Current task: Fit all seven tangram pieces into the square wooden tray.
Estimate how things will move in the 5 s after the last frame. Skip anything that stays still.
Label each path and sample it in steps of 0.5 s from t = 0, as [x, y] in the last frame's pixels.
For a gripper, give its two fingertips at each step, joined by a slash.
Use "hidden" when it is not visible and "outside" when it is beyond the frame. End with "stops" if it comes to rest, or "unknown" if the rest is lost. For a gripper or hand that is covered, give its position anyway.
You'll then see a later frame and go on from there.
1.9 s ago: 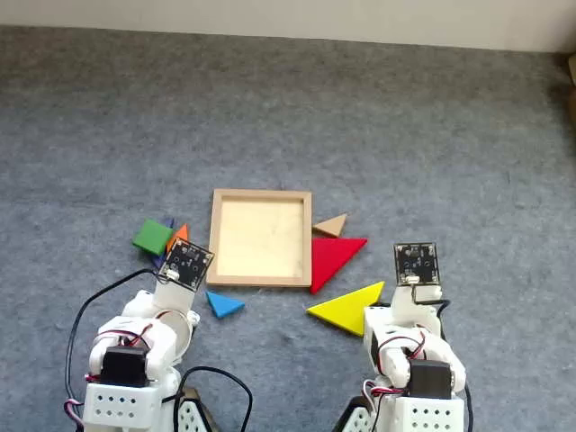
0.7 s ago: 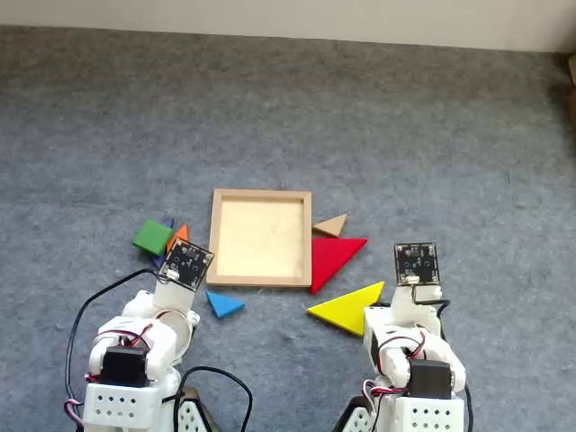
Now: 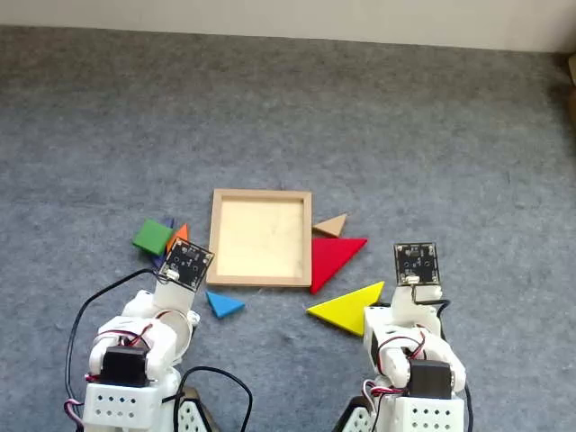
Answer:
large red triangle: [331, 257] [331, 257] [331, 257] [331, 257] [331, 257] [331, 256] [339, 250] [342, 247] stops
right gripper: [386, 307]/[396, 308] [406, 274]/[418, 276] [372, 264]/[385, 266] [338, 254]/[353, 257] [326, 245]/[355, 256] [320, 237]/[366, 257] [326, 231]/[371, 260] [330, 228]/[374, 257] [330, 228]/[380, 259] [326, 229]/[383, 252] [332, 226]/[380, 260]

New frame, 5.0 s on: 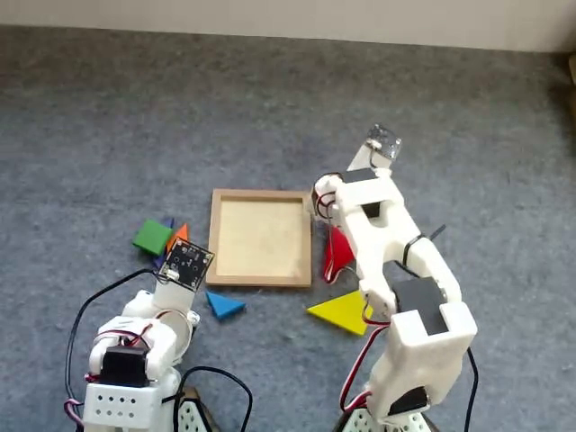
large red triangle: [346, 247] [346, 247] [350, 244] [355, 240] [359, 237] [360, 236] [371, 245] [374, 247] [378, 249] [375, 247] [369, 244]
right gripper: [332, 226]/[380, 260] [332, 230]/[377, 263] [334, 232]/[379, 256] [335, 233]/[383, 247] [337, 235]/[386, 238] [334, 212]/[386, 227] [347, 221]/[391, 239] [348, 224]/[392, 243] [357, 222]/[400, 242] stops

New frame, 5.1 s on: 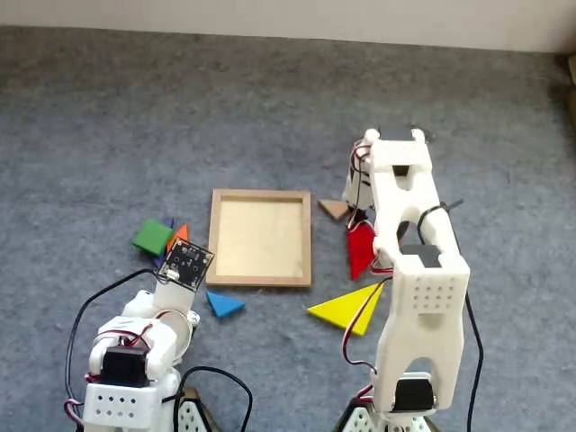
right gripper: [360, 220]/[397, 240] [352, 223]/[392, 238] [350, 224]/[392, 240] [351, 230]/[393, 248] [348, 239]/[393, 258] [351, 235]/[393, 258] [353, 230]/[393, 258] [353, 225]/[392, 255] [355, 223]/[393, 255] [360, 219]/[396, 255] [361, 219]/[397, 255]

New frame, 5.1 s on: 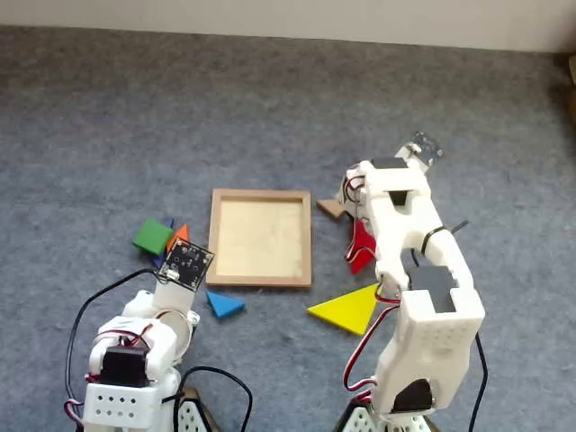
large red triangle: [372, 239] [372, 239] [371, 239] [367, 247] [356, 250] stops
right gripper: [361, 219]/[397, 255] [361, 219]/[397, 255] [357, 220]/[396, 252] [364, 224]/[403, 252] [356, 226]/[398, 244] [328, 229]/[378, 239] [328, 235]/[377, 247] [327, 239]/[377, 249] [326, 243]/[376, 251] [326, 244]/[372, 251] [327, 245]/[365, 250]

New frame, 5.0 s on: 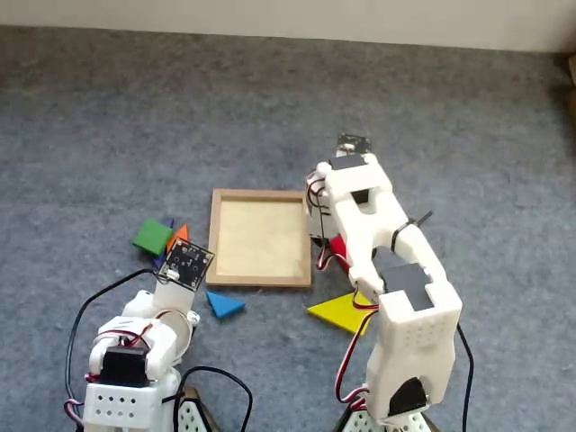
large red triangle: [352, 250] [348, 249] [337, 236] [296, 236] [290, 237] stops
right gripper: [327, 245]/[365, 250] [327, 246]/[363, 249] [316, 228]/[353, 230] [274, 231]/[311, 230] [264, 234]/[307, 234] [278, 248]/[325, 246] [304, 272]/[351, 265] [330, 296]/[376, 285] [338, 300]/[384, 286] [341, 300]/[387, 281] [345, 300]/[391, 277]

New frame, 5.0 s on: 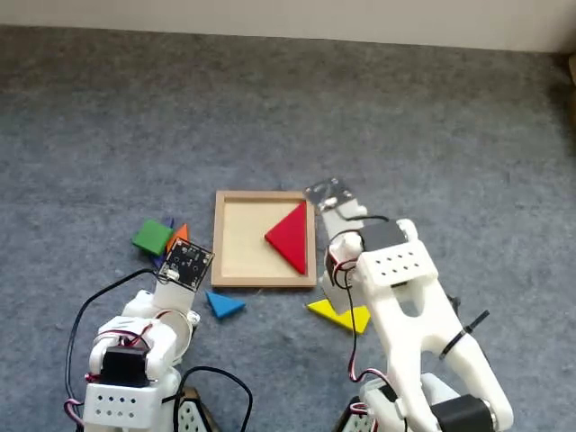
large red triangle: [291, 237] [291, 237] [291, 237] [300, 223] [295, 229] [295, 229] [295, 229] [295, 229] [295, 229] [294, 229] [292, 232]
large yellow triangle: [351, 307] hidden hidden [369, 284] [382, 283] [386, 283] [389, 283] [391, 281] [394, 279] [398, 279] [408, 292]
small tan triangle: hidden [336, 207] [336, 207] [343, 198] [338, 203] [338, 203] [338, 203] [338, 203] [338, 203] [338, 203] [335, 206]
square wooden tray: [264, 239] [264, 239] [264, 239] [274, 228] [269, 233] [269, 233] [269, 233] [269, 233] [269, 233] [268, 234] [265, 237]
right gripper: [345, 300]/[391, 277] [337, 324]/[373, 292] [336, 331]/[368, 299] [347, 292]/[386, 262] [366, 283]/[406, 260] [369, 292]/[405, 265] [372, 298]/[405, 267] [377, 302]/[407, 267] [382, 303]/[408, 267] [384, 299]/[413, 265] [390, 297]/[418, 266]

